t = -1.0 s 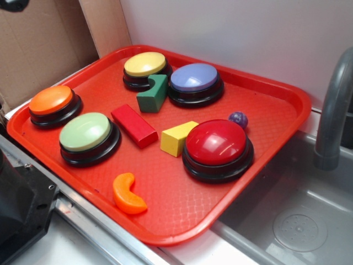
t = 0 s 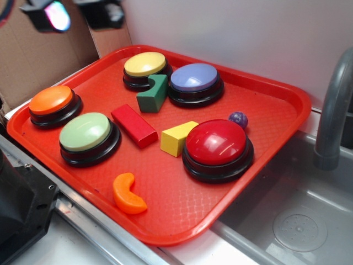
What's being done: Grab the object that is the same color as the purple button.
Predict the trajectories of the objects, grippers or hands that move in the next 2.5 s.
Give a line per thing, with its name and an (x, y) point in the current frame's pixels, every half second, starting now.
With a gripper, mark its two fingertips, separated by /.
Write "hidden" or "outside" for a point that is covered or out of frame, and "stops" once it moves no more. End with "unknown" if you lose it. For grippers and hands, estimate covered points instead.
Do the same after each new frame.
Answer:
small purple ball: (238, 120) (238, 120) (238, 120) (238, 120) (231, 117) (224, 114)
robot's right gripper: (73, 37)/(116, 33) (179, 82)/(227, 74) (215, 111)/(262, 110) (220, 124)/(265, 125) (227, 126)/(257, 126) (206, 92)/(234, 93)

